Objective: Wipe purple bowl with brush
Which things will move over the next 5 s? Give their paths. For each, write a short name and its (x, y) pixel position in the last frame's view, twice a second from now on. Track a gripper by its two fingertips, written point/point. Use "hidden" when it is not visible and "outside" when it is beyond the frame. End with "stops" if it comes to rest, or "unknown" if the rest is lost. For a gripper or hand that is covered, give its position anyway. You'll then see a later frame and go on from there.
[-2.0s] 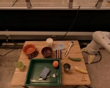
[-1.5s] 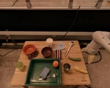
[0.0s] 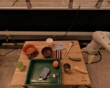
white dish brush: (69, 49) (69, 49) (69, 49) (69, 49) (69, 49) (69, 49) (69, 49) (69, 49) (71, 51) (70, 50) (68, 51)
green chili pepper: (75, 59) (75, 59) (75, 59) (75, 59) (75, 59) (75, 59) (75, 59) (75, 59) (77, 60) stops
robot's right gripper: (88, 63)/(81, 53) (88, 63)/(80, 53) (81, 57)/(74, 48) (74, 54)/(67, 46) (70, 54)/(63, 47) (71, 55)/(64, 48) (72, 56)/(65, 49) (70, 55)/(66, 52) (68, 53)/(68, 53) (68, 53)/(68, 52) (67, 52)/(67, 51)

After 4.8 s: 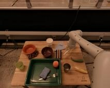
white dish brush: (69, 50) (67, 51) (65, 53) (65, 53) (60, 52) (54, 53) (52, 53) (50, 53) (47, 53) (44, 52) (43, 53)
purple bowl: (47, 52) (47, 52) (47, 52) (47, 52) (47, 52) (47, 52) (45, 52) (43, 52) (42, 52) stops
robot's right gripper: (68, 52)/(67, 52) (66, 54)/(65, 53) (64, 56)/(64, 56) (64, 56)/(64, 56) (59, 55)/(58, 55) (54, 57)/(53, 57) (52, 60)/(51, 60) (50, 58)/(50, 58) (47, 57)/(46, 57) (45, 55)/(44, 55) (41, 57)/(40, 57)

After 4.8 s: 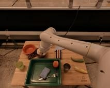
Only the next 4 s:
white dish brush: (42, 53) (44, 52) (45, 51) (45, 50) (42, 50) (42, 52) (44, 51) (44, 50) (42, 49)
robot's right gripper: (42, 56)/(42, 56) (40, 58)/(39, 58) (44, 57)/(44, 57) (45, 54)/(44, 54) (42, 53)/(41, 53) (40, 57)/(40, 57) (45, 55)/(44, 55) (45, 53)/(44, 53) (45, 53)/(39, 53)

